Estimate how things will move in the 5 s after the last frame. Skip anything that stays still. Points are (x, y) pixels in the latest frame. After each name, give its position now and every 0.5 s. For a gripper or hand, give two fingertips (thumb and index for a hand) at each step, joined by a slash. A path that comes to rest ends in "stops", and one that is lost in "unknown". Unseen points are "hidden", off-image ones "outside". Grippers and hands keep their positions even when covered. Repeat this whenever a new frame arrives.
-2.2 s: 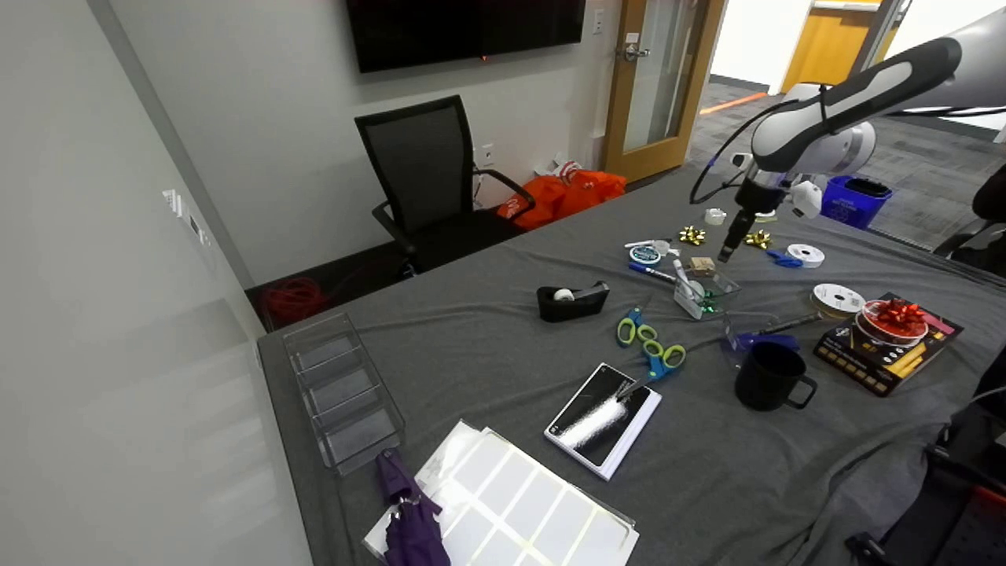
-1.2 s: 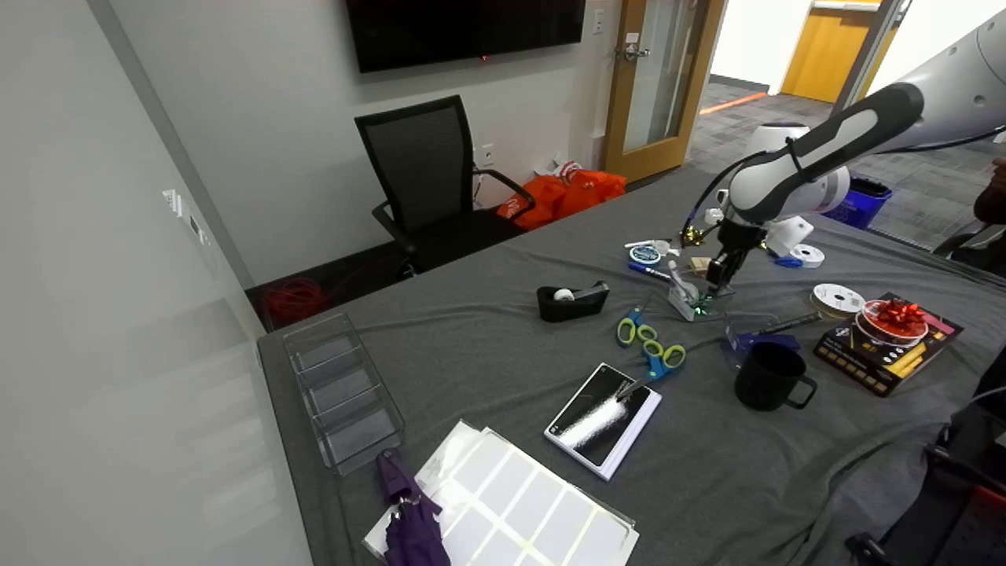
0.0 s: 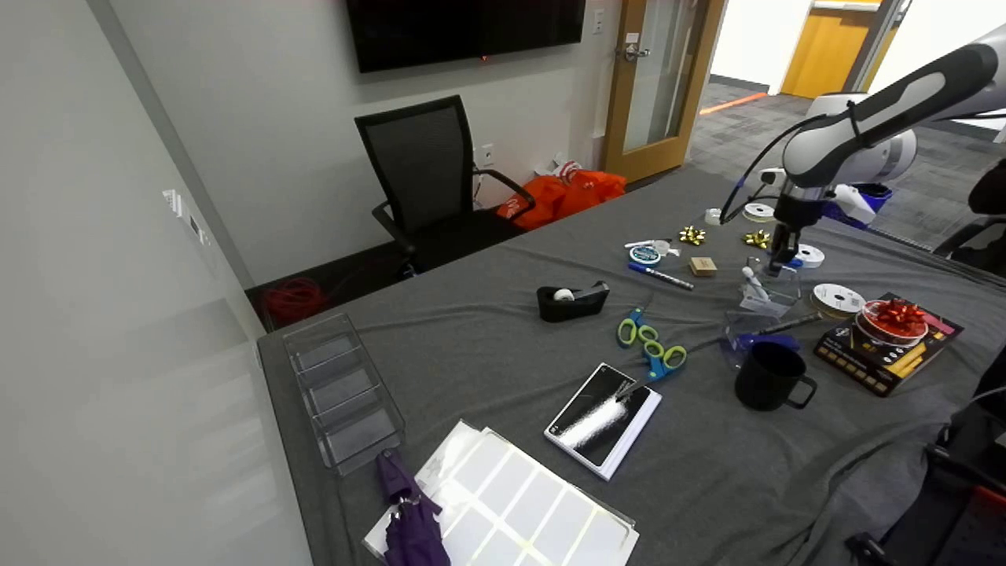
clear plastic container: (770, 292) (797, 292) (797, 297) (797, 297) (797, 297) (797, 297) (797, 297) (804, 300) stops
white marker with purple cap: (761, 288) (787, 294) (790, 303) (789, 300) (789, 300) (789, 300) (790, 301) (791, 303) (789, 303) (792, 302) (796, 299)
green gift bow: (756, 294) (783, 297) (781, 303) (778, 302) (778, 302) (778, 302) (777, 302) (796, 304) (802, 305) (807, 305) (815, 305)
gripper: (772, 273)/(772, 274) (796, 273)/(797, 274) (794, 279)/(795, 281) (785, 263)/(792, 277) (777, 240)/(793, 261) (779, 265)/(799, 285) (781, 289)/(794, 301) (780, 296)/(784, 300) (779, 295)/(783, 299) (775, 289)/(786, 301) (775, 287)/(788, 302)

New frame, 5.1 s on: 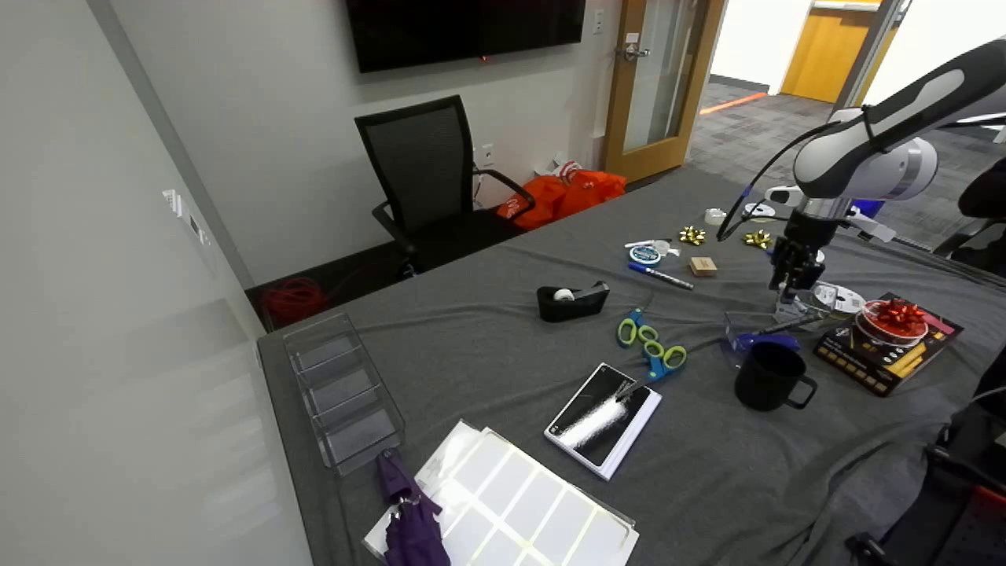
white marker with purple cap: (797, 299) (798, 297) (798, 297) (797, 298) (797, 299) (797, 299) (797, 299) (797, 298) (791, 292) (785, 287) (759, 259)
gripper: (775, 288)/(787, 301) (779, 295)/(780, 296) (778, 294)/(780, 296) (776, 281)/(791, 295) (784, 268)/(813, 290) (782, 277)/(811, 298) (779, 284)/(797, 301) (782, 290)/(787, 295) (779, 290)/(783, 294) (763, 267)/(767, 271) (738, 228)/(740, 230)

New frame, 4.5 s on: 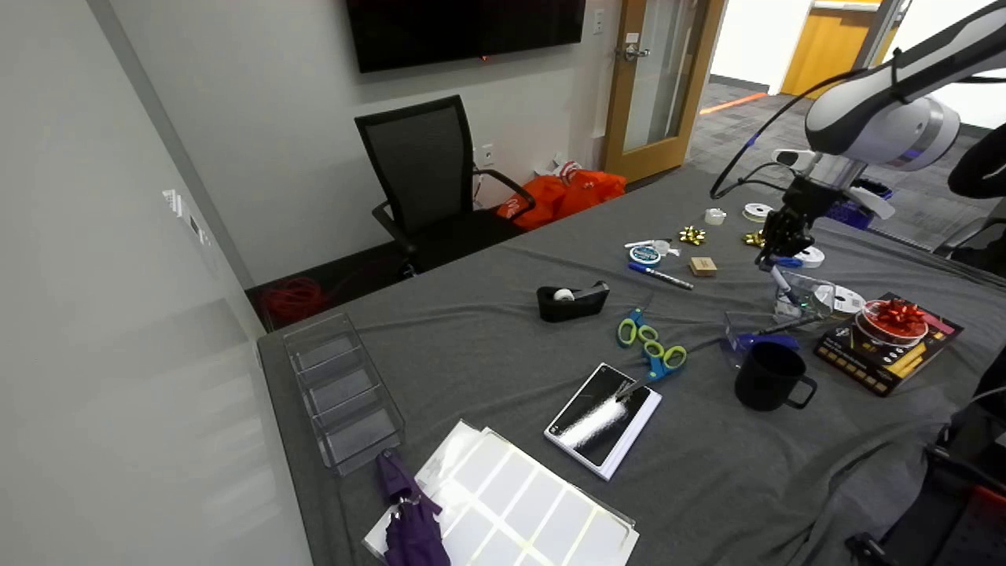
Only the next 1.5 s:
white marker with purple cap: (784, 286) (757, 257) (726, 280) (706, 295)
human hand: outside (981, 131)/(957, 135) (955, 159)/(926, 166) (955, 162)/(924, 169)
gripper: (762, 265)/(765, 269) (736, 226)/(737, 229) (705, 256)/(703, 258) (688, 279)/(684, 281)

